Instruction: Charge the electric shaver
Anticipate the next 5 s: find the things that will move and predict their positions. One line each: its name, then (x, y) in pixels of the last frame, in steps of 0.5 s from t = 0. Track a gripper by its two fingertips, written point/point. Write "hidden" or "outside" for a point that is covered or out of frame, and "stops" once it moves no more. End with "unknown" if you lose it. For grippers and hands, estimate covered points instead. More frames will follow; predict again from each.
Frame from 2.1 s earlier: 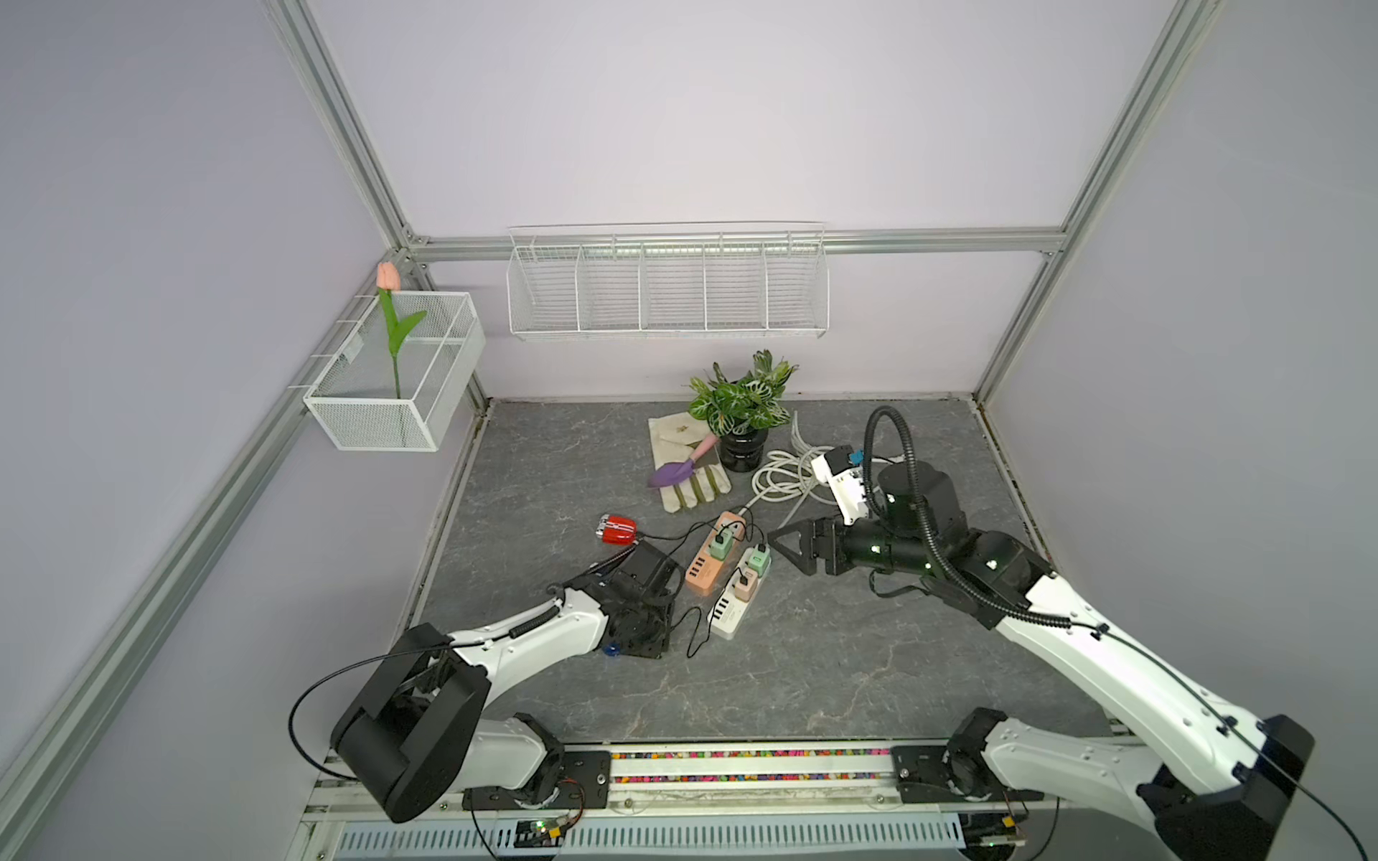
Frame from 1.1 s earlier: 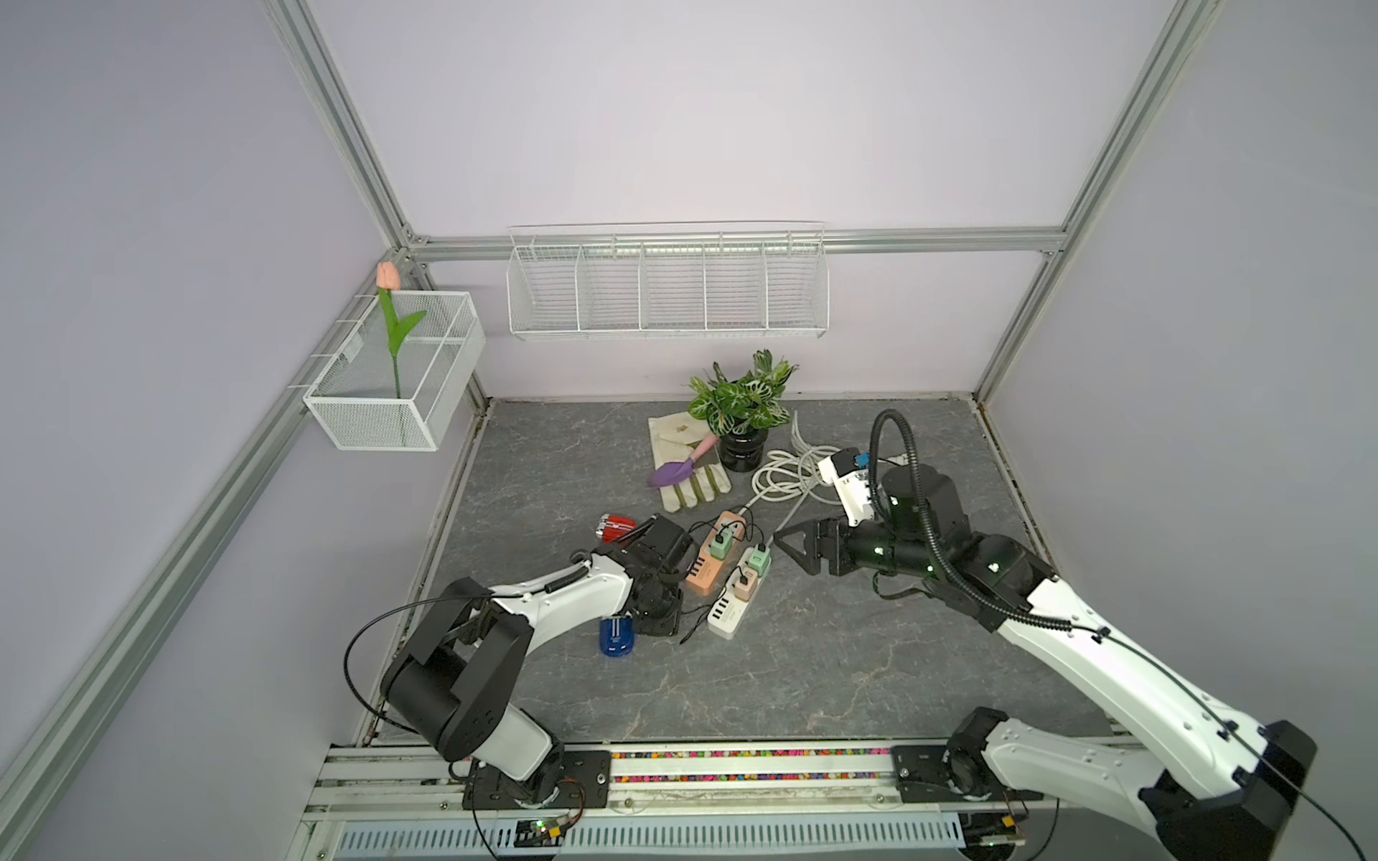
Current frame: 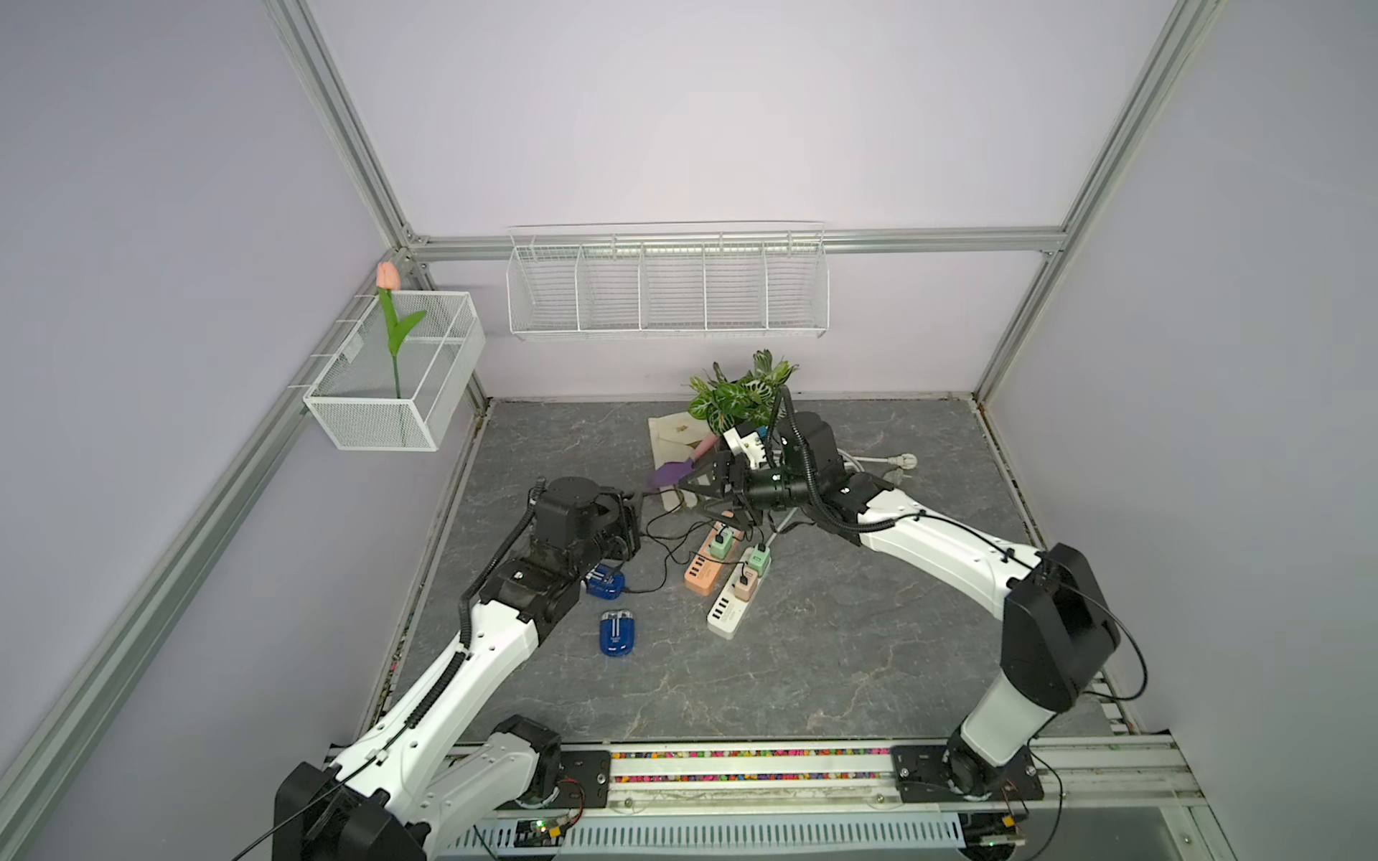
blue electric shaver: (616, 633) (616, 633) (616, 633) (616, 633) (616, 633) (616, 633) (617, 633) (620, 633) (635, 568) (631, 519) (633, 521)
black charging cable: (693, 532) (696, 532) (698, 534) (698, 534) (698, 538) (707, 549) (711, 555) (712, 557) (715, 559) (713, 568) (702, 572)
robot's left gripper: (639, 496)/(639, 495) (650, 484)/(650, 482) (653, 481)/(653, 480) (655, 480)/(655, 479) (623, 516)/(630, 481) (592, 627)/(632, 599) (597, 642)/(639, 630) (608, 640)/(639, 630) (623, 584)/(652, 564) (625, 534)/(642, 504) (628, 539)/(642, 507)
robot's right gripper: (679, 484)/(697, 508) (662, 473)/(671, 498) (659, 471)/(661, 485) (658, 477)/(659, 482) (672, 493)/(673, 495) (696, 501)/(697, 503) (699, 502)/(699, 504) (701, 499)/(701, 501) (704, 508)/(705, 509) (683, 519)/(684, 520) (663, 535)/(664, 536)

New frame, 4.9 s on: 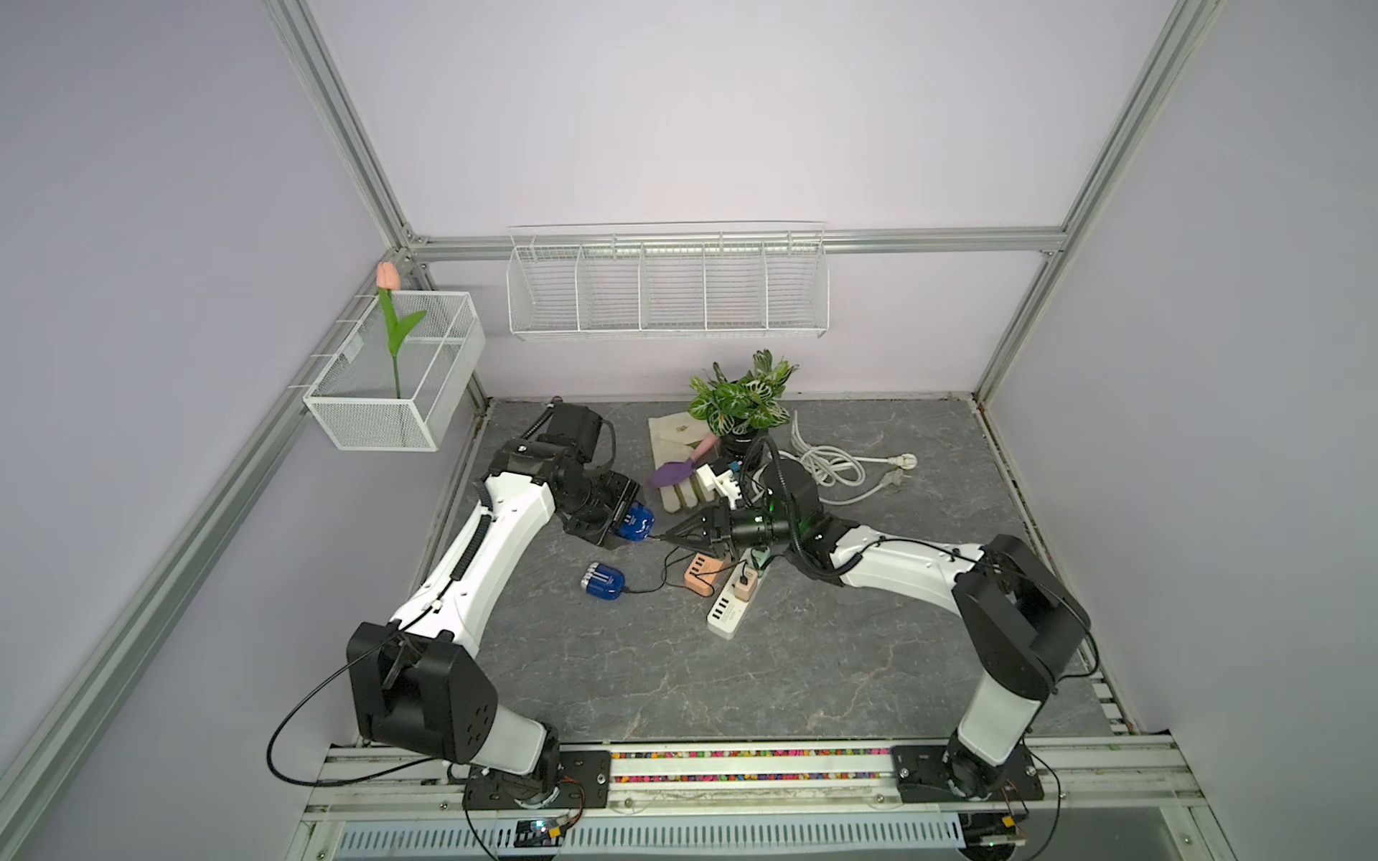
blue electric shaver: (633, 521) (633, 523) (633, 525) (633, 527) (633, 527) (632, 529) (630, 531) (629, 532) (631, 532) (629, 535) (618, 573)
black charging cable: (702, 573) (700, 571) (700, 570) (700, 570) (700, 570) (700, 572) (700, 574) (700, 575) (700, 575) (700, 578) (702, 602)
robot's left gripper: (628, 538)/(643, 507) (629, 539)/(642, 507) (629, 542)/(642, 510) (632, 545)/(641, 512) (634, 546)/(640, 513) (632, 544)/(637, 511) (630, 548)/(632, 515) (634, 554)/(636, 520) (637, 549)/(639, 515) (635, 548)/(637, 514) (619, 588)/(621, 553)
robot's right gripper: (666, 537)/(666, 537) (659, 528)/(659, 529) (657, 528)/(658, 529) (658, 527)/(659, 528) (657, 527)/(658, 528) (651, 525)/(652, 525) (648, 528)/(649, 528) (653, 536)/(654, 536) (651, 531)/(652, 532) (646, 531)/(652, 532) (699, 522)/(721, 531)

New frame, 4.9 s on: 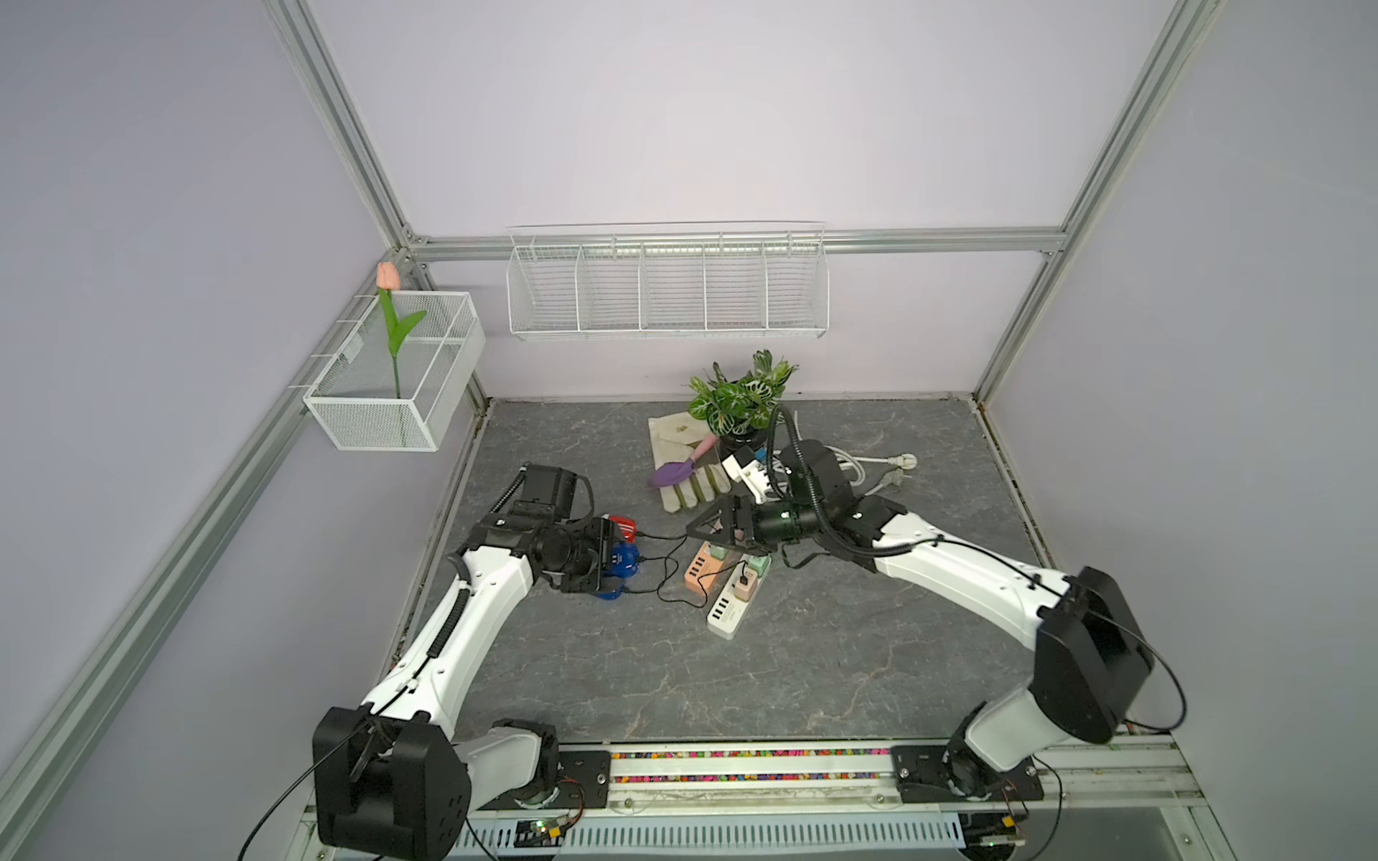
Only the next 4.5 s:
blue electric shaver: (618, 560) (620, 626) (618, 639) stops
black charging cable: (700, 596) (710, 624) stops
robot's left gripper: (622, 579)/(624, 544) (617, 645)/(626, 613) (610, 667)/(624, 621) (567, 577)/(599, 523) (484, 546)/(537, 516) (499, 528)/(551, 507) (505, 522)/(557, 504) stops
robot's right gripper: (687, 531)/(709, 540) (712, 524)/(737, 533) (717, 547)/(742, 553) (783, 503)/(821, 507) (909, 522)/(962, 533) (913, 523)/(962, 532) (912, 518)/(959, 525) (911, 510)/(958, 517) (908, 526)/(956, 531) (907, 506)/(954, 511)

